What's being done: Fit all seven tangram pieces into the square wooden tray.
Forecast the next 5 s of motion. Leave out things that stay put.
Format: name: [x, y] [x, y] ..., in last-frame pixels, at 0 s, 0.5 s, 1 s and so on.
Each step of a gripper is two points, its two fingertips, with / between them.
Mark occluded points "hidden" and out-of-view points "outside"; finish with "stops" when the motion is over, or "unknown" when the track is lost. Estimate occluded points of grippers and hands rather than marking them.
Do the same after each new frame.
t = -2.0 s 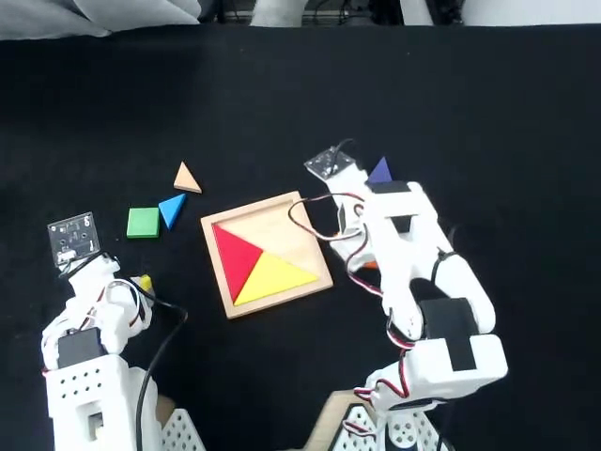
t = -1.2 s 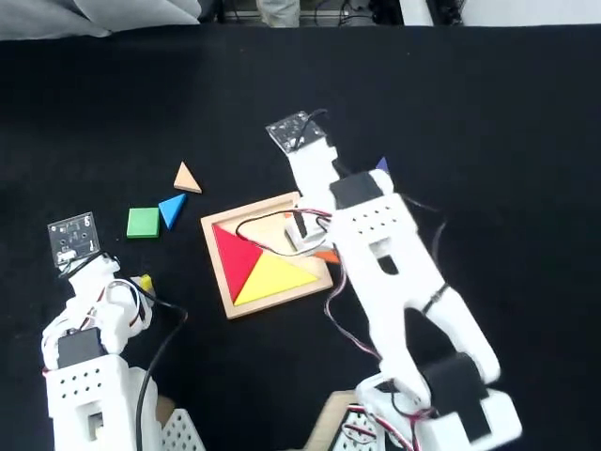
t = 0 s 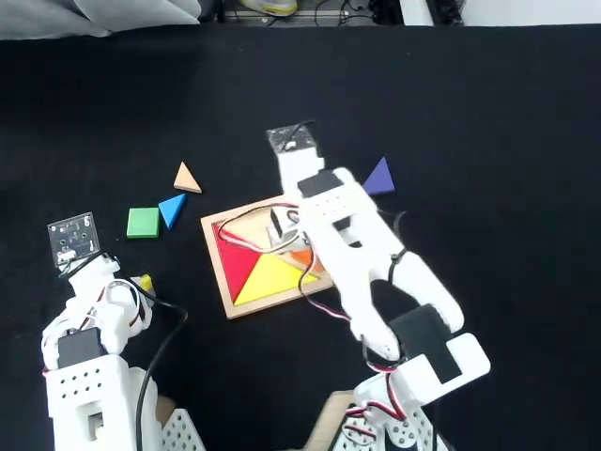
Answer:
right gripper: [285, 250]/[308, 241] [282, 250]/[305, 240] [281, 251]/[304, 241] [309, 234]/[333, 225] [366, 204]/[392, 201] [367, 181]/[393, 184] [367, 165]/[393, 173] [364, 164]/[392, 174] [367, 167]/[392, 176] [372, 169]/[394, 179] [377, 169]/[398, 181]

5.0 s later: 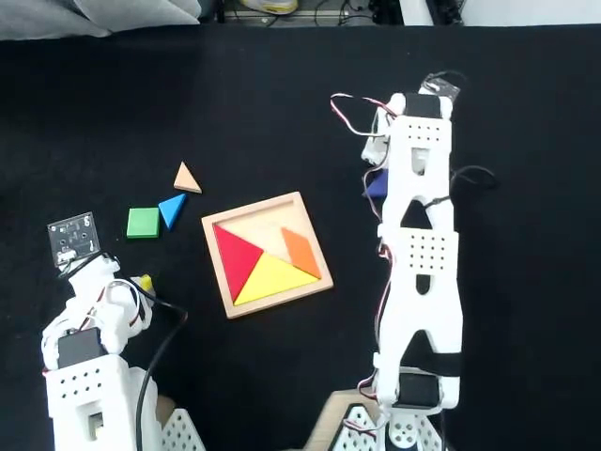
purple triangle: [383, 182] [370, 177] [364, 209] [358, 241] [357, 247] [357, 247] [362, 253] [378, 277] [378, 277] hidden [378, 277]
right gripper: [377, 169]/[398, 181] [364, 163]/[387, 170] [336, 186]/[354, 182] [308, 208]/[321, 193] [350, 230]/[367, 215] [359, 236]/[379, 224] [362, 241]/[381, 230] [393, 260]/[408, 245] [392, 297]/[402, 276] [389, 311]/[391, 286] [383, 301]/[381, 275]

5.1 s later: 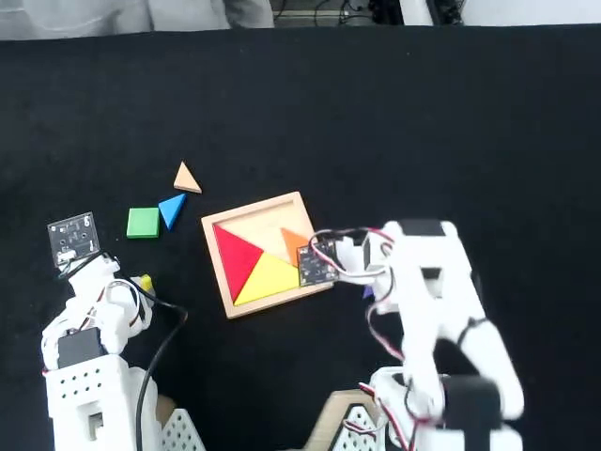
purple triangle: [378, 277] [378, 277] [378, 277] [375, 267] [370, 250] [369, 242] [369, 242] [369, 242] [369, 241] [369, 240] [369, 229]
right gripper: [381, 298]/[379, 272] [385, 292]/[381, 266] [385, 289]/[380, 264] [380, 276]/[379, 254] [372, 255]/[380, 236] [353, 231]/[368, 213] [364, 236]/[378, 217] [372, 253]/[379, 230] [370, 251]/[378, 230] [368, 249]/[378, 229] [366, 238]/[377, 219]

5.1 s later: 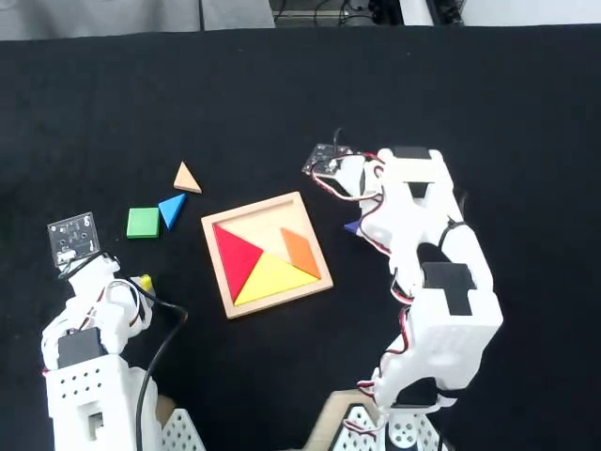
purple triangle: [369, 226] [346, 203] hidden hidden [276, 220] [273, 220] [283, 216] stops
left gripper: [146, 280]/[137, 280] [146, 280]/[137, 280] [146, 280]/[137, 280] [146, 280]/[137, 280] [146, 280]/[137, 280] [146, 280]/[137, 280] [146, 280]/[137, 280] [145, 278]/[136, 277] [144, 275]/[134, 275] [149, 268]/[139, 266] [174, 226]/[164, 224]
right gripper: [366, 236]/[377, 216] [342, 216]/[354, 196] [293, 222]/[305, 203] [278, 224]/[289, 204] [269, 232]/[280, 211] [268, 232]/[279, 210] [270, 224]/[283, 202] [303, 235]/[319, 219] [336, 246]/[356, 236] [361, 256]/[385, 251] [360, 258]/[383, 252]

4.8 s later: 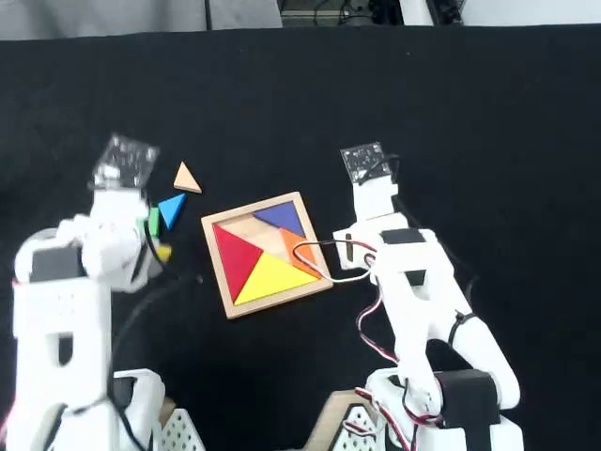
small blue triangle: [171, 209] [171, 209] [171, 209] [134, 211] [95, 218] [86, 220] [86, 220] [86, 220] [86, 220] [87, 218] [90, 215]
green square: [143, 223] [143, 223] [143, 223] [127, 229] [117, 234] stops
left gripper: [167, 251]/[158, 248] [183, 190]/[174, 188] [188, 191]/[178, 189] [146, 194]/[137, 192] [94, 193]/[84, 193] [80, 193]/[70, 191] [85, 206]/[73, 198] [94, 228]/[79, 209] [92, 239]/[77, 212] [82, 234]/[72, 204] [93, 232]/[83, 203]

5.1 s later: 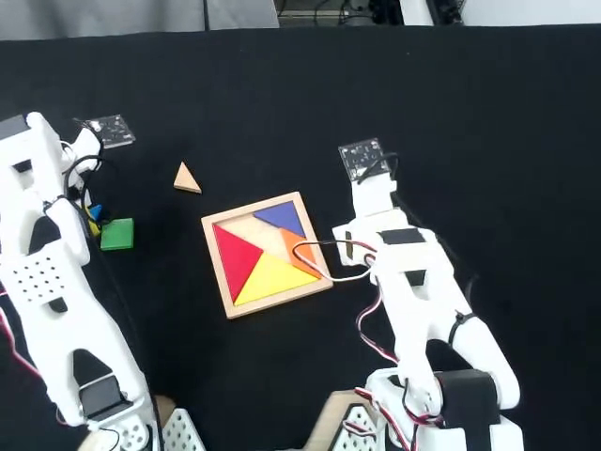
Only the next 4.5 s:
small blue triangle: [90, 214] [90, 214] [85, 210] [111, 193] [174, 204] hidden hidden [247, 225] [244, 225] [239, 225]
left gripper: [97, 232]/[86, 204] [97, 232]/[86, 204] [92, 226]/[84, 201] [112, 209]/[105, 184] [199, 227]/[195, 201] [238, 235]/[235, 211] [241, 235]/[238, 212] [245, 235]/[241, 213] [250, 233]/[243, 214] [257, 229]/[243, 214]
right gripper: [360, 257]/[383, 252] [360, 257]/[383, 252] [360, 257]/[383, 252] [359, 257]/[383, 251] [371, 255]/[394, 251] [386, 254]/[409, 252] stops

